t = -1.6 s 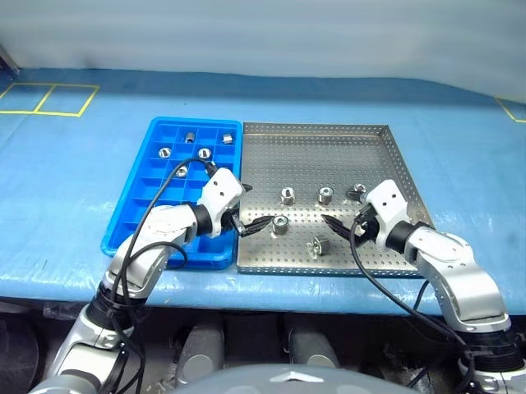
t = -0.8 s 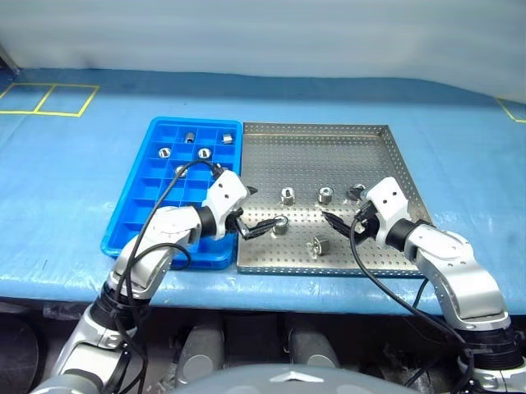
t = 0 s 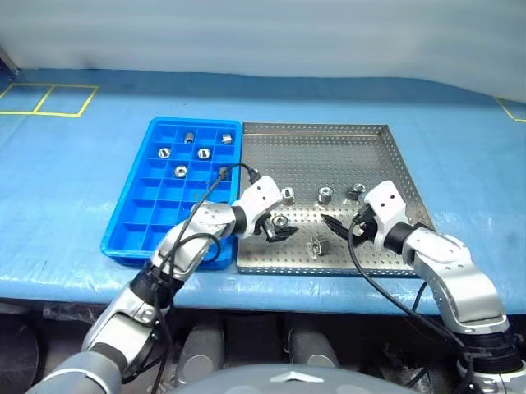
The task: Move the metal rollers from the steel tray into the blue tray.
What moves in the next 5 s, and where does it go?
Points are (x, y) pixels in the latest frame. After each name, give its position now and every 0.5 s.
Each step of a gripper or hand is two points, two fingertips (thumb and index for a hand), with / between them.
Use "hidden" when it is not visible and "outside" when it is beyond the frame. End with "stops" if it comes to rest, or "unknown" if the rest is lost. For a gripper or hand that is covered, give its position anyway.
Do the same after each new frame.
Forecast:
metal roller: (280, 224) (276, 216) (272, 209) hidden hidden hidden (145, 191) (142, 193) (139, 194) hidden (170, 180)
metal roller: (288, 195) (286, 195) (284, 195) (291, 196) (295, 197) (293, 197) (284, 196) (281, 194) (260, 179) (180, 168) (145, 203)
metal roller: (320, 245) (319, 245) (318, 245) (323, 246) (326, 247) (324, 247) (317, 244) (314, 243) (314, 242) (320, 245) (336, 251)
metal roller: (325, 195) (324, 195) (322, 195) (328, 197) (332, 198) (331, 197) (321, 194) (318, 193) (317, 192) (326, 195) (345, 201)
metal roller: (358, 192) (355, 191) (353, 190) (361, 194) (365, 195) (364, 194) (353, 190) (349, 189) (349, 188) (358, 192) (377, 202)
metal roller: hidden hidden hidden hidden (382, 222) (383, 222) hidden hidden hidden (370, 216) hidden
left gripper: (278, 201)/(299, 228) (273, 202)/(291, 220) (268, 202)/(282, 211) (200, 180)/(219, 186) (152, 171)/(180, 172) (172, 170)/(212, 171) (263, 178)/(291, 192) (273, 188)/(293, 198) (252, 175)/(271, 182) (171, 165)/(191, 167) (135, 196)/(162, 194)
right gripper: (321, 215)/(346, 194) (316, 215)/(341, 193) (310, 214)/(337, 193) (299, 215)/(325, 192) (296, 215)/(321, 193) (301, 216)/(326, 194) (311, 217)/(338, 196) (313, 218)/(341, 197) (305, 217)/(332, 196) (285, 220)/(308, 195) (263, 215)/(281, 184)

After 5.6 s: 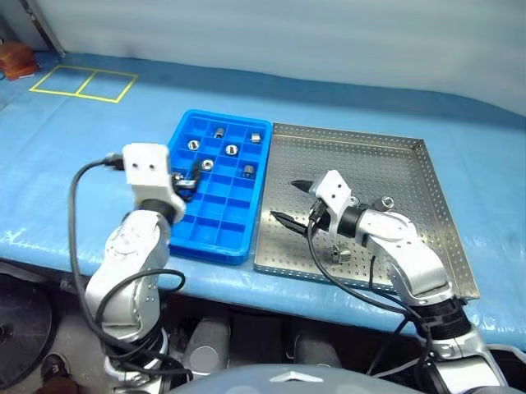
metal roller: (176, 178) (156, 186) (136, 195) (137, 195) (138, 195) hidden hidden hidden hidden (159, 185) (154, 187)
metal roller: hidden (137, 232) (119, 244) (120, 244) (121, 243) hidden (136, 231) (137, 231) (137, 231) (139, 230) (135, 233)
metal roller: (341, 254) (325, 246) (311, 240) (307, 236) (286, 197) (200, 178) hidden hidden hidden (177, 209) (171, 210)
metal roller: (352, 203) (331, 197) (313, 191) (314, 192) (315, 192) (326, 196) (330, 198) stops
metal roller: (384, 204) hidden (344, 186) (344, 187) (345, 187) (358, 192) (363, 194) (365, 195) (365, 195) (367, 196) hidden
metal roller: hidden hidden (360, 212) (361, 212) hidden (379, 219) (380, 220) (381, 221) (381, 221) hidden hidden
left gripper: (148, 164)/(198, 160) (294, 191)/(315, 213) (306, 222)/(322, 244) (301, 228)/(313, 243) (279, 191)/(293, 203) (188, 176)/(206, 178) (170, 192)/(192, 192) (166, 203)/(189, 203) (155, 203)/(193, 204) (205, 172)/(247, 180) (259, 180)/(285, 201)
right gripper: (270, 212)/(290, 183) (317, 216)/(346, 191) (330, 228)/(362, 206) (324, 224)/(355, 202) (315, 223)/(344, 201) (297, 218)/(324, 195) (293, 215)/(318, 192) (291, 214)/(317, 190) (290, 213)/(316, 188) (297, 198)/(325, 182) (310, 192)/(335, 181)
white-gloved hand: outside outside outside outside outside outside (505, 365)/(501, 351) (497, 319)/(503, 307) (488, 297)/(499, 282) (494, 291)/(499, 276) (369, 187)/(364, 181)

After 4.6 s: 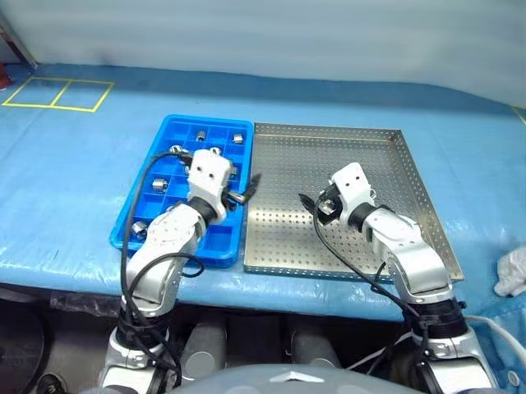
metal roller: (159, 185) (153, 187) (152, 188) (152, 188) (151, 189) (151, 189) (158, 185) (175, 178) (177, 177) (166, 182) (152, 188)
metal roller: (177, 209) (170, 210) (172, 211) (171, 212) (171, 212) hidden hidden (192, 204) hidden hidden (171, 211)
metal roller: (333, 199) (330, 198) (304, 176) (298, 198) (291, 220) (288, 209) (258, 188) (216, 180) (221, 186) (211, 191) (198, 193)
metal roller: (367, 196) hidden hidden hidden (358, 193) (358, 193) (366, 197) (383, 204) hidden hidden hidden
metal roller: hidden hidden hidden hidden (375, 219) (375, 219) (382, 224) (398, 234) hidden hidden hidden
left gripper: (219, 164)/(260, 174) (270, 184)/(292, 208) (266, 188)/(288, 210) (248, 189)/(272, 208) (230, 189)/(256, 205) (214, 190)/(241, 205) (185, 197)/(215, 210) (170, 204)/(202, 215) (209, 188)/(239, 202) (254, 182)/(280, 201) (273, 188)/(296, 209)
right gripper: (298, 194)/(328, 181) (312, 192)/(337, 181) (312, 195)/(330, 185) (297, 209)/(318, 198) (282, 224)/(305, 212) (277, 213)/(298, 202) (249, 193)/(269, 181) (217, 185)/(237, 170) (267, 175)/(290, 164) (319, 173)/(348, 166) (341, 180)/(374, 174)
white-gloved hand: (496, 291)/(500, 275) (338, 162)/(330, 158) (307, 178)/(298, 171) (400, 223)/(390, 210) (493, 267)/(482, 250) (510, 277)/(500, 259) (515, 283)/(507, 266) outside outside outside (365, 173)/(358, 162)

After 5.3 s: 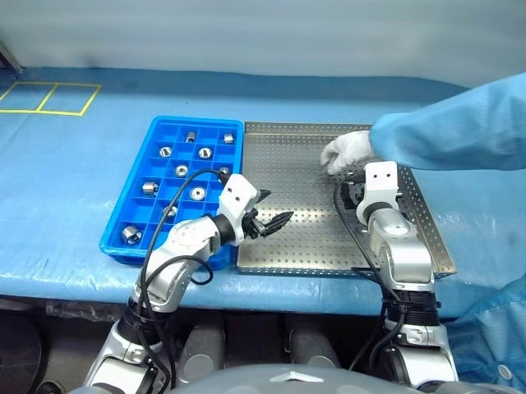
metal roller: (150, 188) (147, 190) (154, 186) (154, 187) (154, 187) (158, 185) (160, 185) (162, 184) (161, 184) (165, 182) (167, 181)
metal roller: (131, 235) (128, 236) (135, 232) (135, 233) (135, 233) (138, 231) (141, 229) (142, 228) (141, 229) hidden hidden
metal roller: (170, 212) (167, 213) (173, 210) (173, 210) (173, 210) (177, 209) (179, 208) (180, 208) (179, 208) (183, 206) (185, 204)
metal roller: (197, 194) (195, 195) (201, 193) (200, 193) (200, 193) (204, 192) (206, 192) (208, 191) (207, 192) (211, 190) (212, 190)
metal roller: hidden (321, 234) (324, 238) (330, 255) (333, 261) (335, 263) (336, 263) (326, 250) (280, 191) (238, 185) (208, 222)
metal roller: hidden hidden (378, 221) hidden hidden hidden hidden hidden (383, 225) (387, 227) (390, 229)
left gripper: (270, 192)/(293, 212) (255, 188)/(278, 206) (247, 192)/(270, 209) (251, 193)/(274, 210) (255, 195)/(279, 211) (252, 199)/(277, 214) (250, 200)/(275, 214) (244, 200)/(269, 214) (212, 196)/(239, 211) (156, 186)/(188, 200) (145, 198)/(177, 209)
right gripper: (340, 182)/(374, 176) (317, 181)/(346, 175) (303, 234)/(331, 220) (325, 239)/(338, 213) (344, 242)/(338, 205) (344, 267)/(321, 241) (343, 270)/(326, 252) (331, 257)/(321, 243) (279, 199)/(282, 184) (233, 194)/(247, 182) (205, 231)/(219, 216)
white-gloved hand: (330, 172)/(322, 163) (367, 143)/(365, 133) (523, 267)/(516, 253) outside outside outside outside outside outside (376, 160)/(364, 152) (216, 185)/(208, 177)

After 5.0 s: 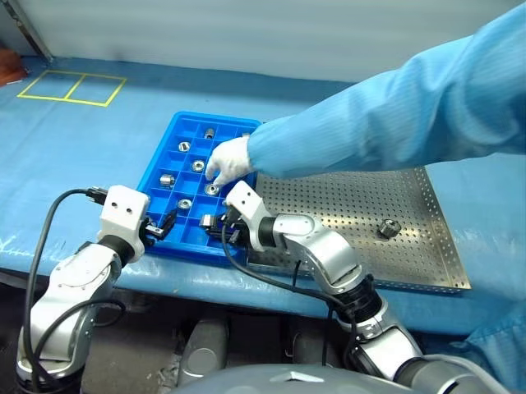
metal roller: (167, 181) (169, 181) (164, 182) (156, 186) (149, 189) (149, 188) (157, 185) (172, 179) (173, 179) (158, 185) (147, 190)
metal roller: hidden hidden hidden hidden (131, 236) (131, 235) (131, 234) hidden (151, 222) (139, 231) (129, 237)
metal roller: (185, 204) (186, 204) (182, 206) (176, 209) (169, 211) hidden hidden (189, 204) (190, 204) (177, 209) (168, 213)
metal roller: (212, 190) hidden hidden hidden (304, 207) (282, 188) (248, 174) (215, 179) (215, 188) (201, 191) (195, 191)
metal roller: (208, 222) (201, 236) hidden hidden hidden hidden (192, 241) (202, 237) (205, 236) hidden hidden
metal roller: (390, 229) (391, 230) (386, 227) (379, 222) (372, 218) (374, 218) (381, 224) (395, 233) (399, 236) hidden (370, 217)
left gripper: (145, 198)/(177, 209) (159, 199)/(190, 213) (194, 193)/(223, 207) (227, 195)/(252, 211) (259, 197)/(282, 215) (215, 190)/(245, 202) (180, 191)/(214, 197) (172, 199)/(207, 204) (197, 192)/(231, 200) (260, 180)/(285, 198) (269, 184)/(293, 203)
right gripper: (205, 231)/(219, 216) (205, 233)/(223, 210) (238, 218)/(257, 198) (262, 212)/(284, 196) (287, 207)/(311, 195) (267, 190)/(289, 180) (235, 179)/(256, 168) (208, 180)/(226, 167) (238, 173)/(260, 159) (319, 195)/(343, 186) (354, 211)/(382, 206)
white-gloved hand: (216, 185)/(208, 177) (237, 174)/(233, 168) outside outside outside outside outside outside outside outside outside

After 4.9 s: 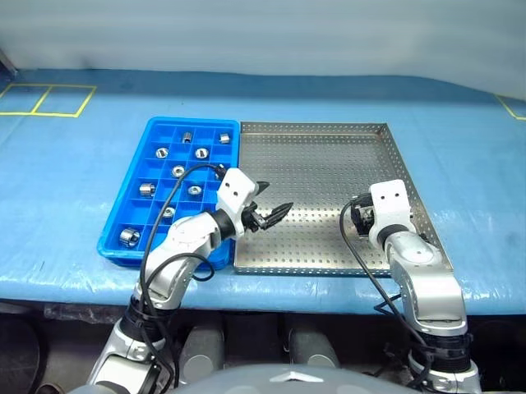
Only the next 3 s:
metal roller: (147, 190) (147, 190) (149, 189) hidden (169, 180) hidden (153, 187)
metal roller: (129, 237) (129, 237) (131, 236) (131, 234) hidden (150, 224) (134, 234)
metal roller: (168, 213) (168, 213) (168, 212) hidden (187, 205) hidden (173, 211)
metal roller: (195, 191) (196, 192) hidden (205, 190) (216, 187) (217, 188) hidden
metal roller: (370, 218) (368, 217) (320, 192) (254, 187) (228, 216) (233, 218) hidden
left gripper: (270, 183)/(293, 203) (265, 186)/(289, 205) (231, 185)/(256, 199) (174, 193)/(204, 205) (155, 193)/(187, 203) (204, 176)/(234, 187) (245, 175)/(275, 195)
right gripper: (352, 209)/(382, 204) (361, 216)/(381, 212) (310, 191)/(329, 185) (238, 183)/(260, 173) (214, 200)/(235, 186) (275, 169)/(298, 154) (305, 206)/(333, 188)

